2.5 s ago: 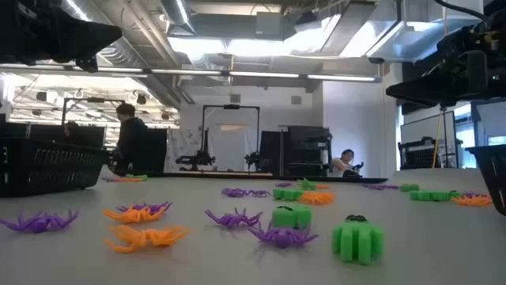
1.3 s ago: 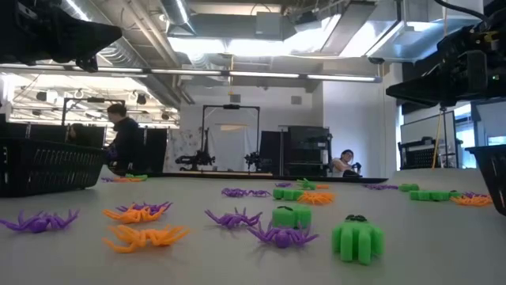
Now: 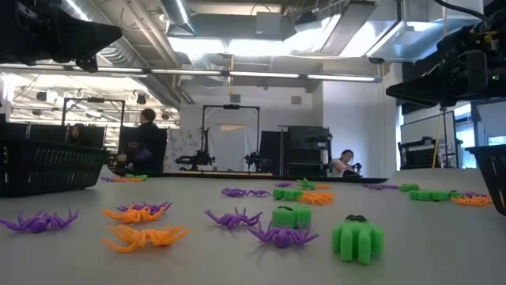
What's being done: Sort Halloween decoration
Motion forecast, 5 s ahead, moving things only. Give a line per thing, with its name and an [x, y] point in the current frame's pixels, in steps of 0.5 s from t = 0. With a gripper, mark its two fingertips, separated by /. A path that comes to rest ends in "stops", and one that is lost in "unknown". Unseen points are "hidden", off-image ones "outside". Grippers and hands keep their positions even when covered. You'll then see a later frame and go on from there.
robot's right gripper: [389, 92]/[387, 94] [389, 92]/[387, 94] [389, 92]/[386, 94] [388, 85]/[386, 87] [387, 58]/[386, 62] [369, 84]/[370, 86] [377, 137]/[379, 137] [382, 130]/[385, 131] [391, 162]/[396, 163] [398, 186]/[403, 186] [398, 189]/[411, 190]

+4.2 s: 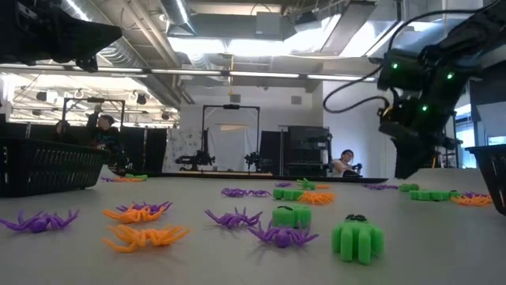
green toy spider: [407, 188] [407, 188] [406, 187] [394, 168] [396, 119] hidden hidden hidden hidden hidden hidden
robot's left gripper: [119, 31]/[119, 31] [119, 31]/[119, 31] [119, 31]/[119, 31] [119, 31]/[119, 31] [119, 31]/[119, 31] [119, 31]/[119, 31] [119, 31]/[119, 31] [119, 31]/[119, 31] [119, 31]/[119, 31] [119, 27]/[119, 27] [111, 7]/[111, 7]
robot's right gripper: [396, 178]/[401, 179] [397, 187]/[406, 187] [400, 189]/[410, 189] [395, 178]/[397, 178] [397, 120]/[396, 121] outside outside [436, 89]/[424, 99] [374, 112]/[377, 113] [362, 119]/[367, 119] [384, 140]/[388, 138]

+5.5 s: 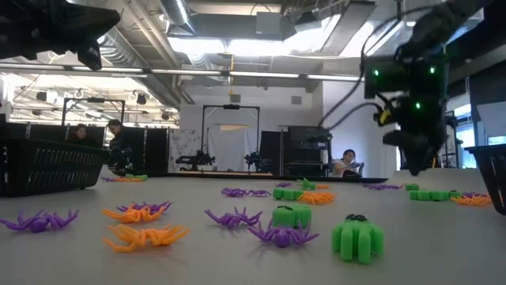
green toy spider: [412, 187] [412, 187] [413, 187] [414, 187] [409, 164] hidden hidden hidden hidden hidden hidden
robot's left gripper: [117, 15]/[117, 15] [141, 26]/[141, 26] [173, 48]/[173, 48] [179, 58]/[179, 58] [181, 60]/[181, 60] [181, 60]/[181, 60] [181, 62]/[181, 62] stops
robot's right gripper: [412, 175]/[421, 171] [401, 184]/[411, 181] [403, 185]/[413, 182] [411, 196]/[419, 193] [409, 178]/[410, 178] [438, 104]/[437, 106] outside outside outside outside/[490, 121] [353, 107]/[354, 106]

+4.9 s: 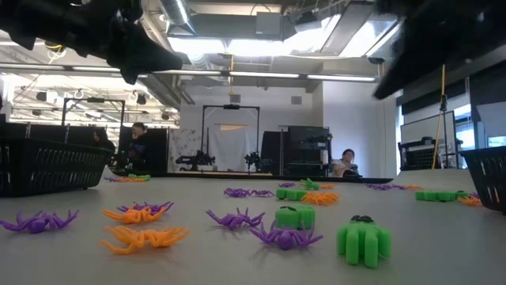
orange toy spider: [324, 187] [324, 187] [324, 187] [307, 166] [279, 132] [239, 59] [238, 55] [238, 45] [237, 40] [232, 50] [193, 91]
robot's left gripper: [182, 64]/[182, 64] [182, 66]/[182, 66] [182, 67]/[182, 67] [182, 67]/[182, 67] [182, 65]/[182, 65] [191, 44]/[191, 44] [208, 52]/[206, 49] [232, 56]/[229, 45] [237, 45]/[234, 36] [235, 44]/[235, 44] [191, 97]/[191, 97]
robot's right gripper: [374, 100]/[372, 100] [329, 143]/[335, 142] [325, 193]/[330, 189] [328, 183]/[328, 183] [281, 130]/[281, 130] [245, 58]/[245, 59] [244, 56]/[244, 56] [243, 48]/[243, 48] [242, 45]/[242, 45] [241, 48]/[241, 50] [253, 74]/[254, 86]

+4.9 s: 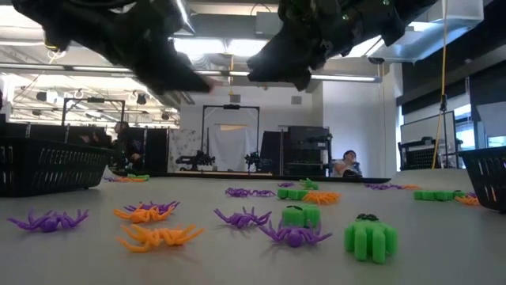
orange toy spider: [210, 85] [129, 116] [90, 92] [60, 118] [45, 181] stops
orange toy spider: hidden hidden hidden hidden hidden hidden hidden hidden hidden [298, 173] [259, 116]
robot's left gripper: [207, 90]/[207, 90] [127, 121]/[127, 121] [76, 110]/[76, 110] [58, 78]/[58, 77] [67, 79]/[62, 71] [150, 24]/[144, 13] [156, 13]/[151, 2] [156, 6]/outside [157, 8]/outside [157, 9]/outside [165, 38]/[163, 27]
robot's right gripper: [249, 66]/[250, 78] [253, 78]/[255, 89] [254, 78]/[256, 89] [253, 79]/[255, 89] [257, 88]/[260, 97] [285, 136]/[290, 138] [299, 146]/[307, 147] [306, 179]/[314, 179] [305, 188]/[310, 187] [302, 177]/[302, 177] [261, 121]/[261, 121]

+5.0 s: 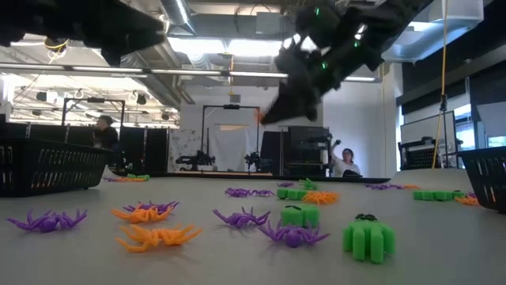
orange toy spider: [259, 116] [230, 63] [228, 61] [229, 65] [229, 60] [211, 46] [120, 4] [65, 16] hidden hidden hidden
robot's left gripper: [165, 38]/[163, 27] [197, 62]/[199, 49] [229, 61]/[235, 51] [232, 64]/[237, 59] [234, 63]/[234, 62] [213, 48]/[213, 48] [108, 7]/[108, 7] [64, 18]/[60, 12] [97, 38]/[89, 31] [125, 89]/[125, 89] [135, 140]/[139, 142]
robot's right gripper: [261, 121]/[261, 121] [234, 71]/[234, 71] [233, 69]/[233, 69] [236, 76]/[236, 76] [236, 76]/[236, 76] [249, 72]/[252, 80] [263, 80]/[265, 87] [263, 80]/[265, 86] [263, 80]/[265, 87] [265, 82]/[267, 89] [263, 85]/[266, 90]

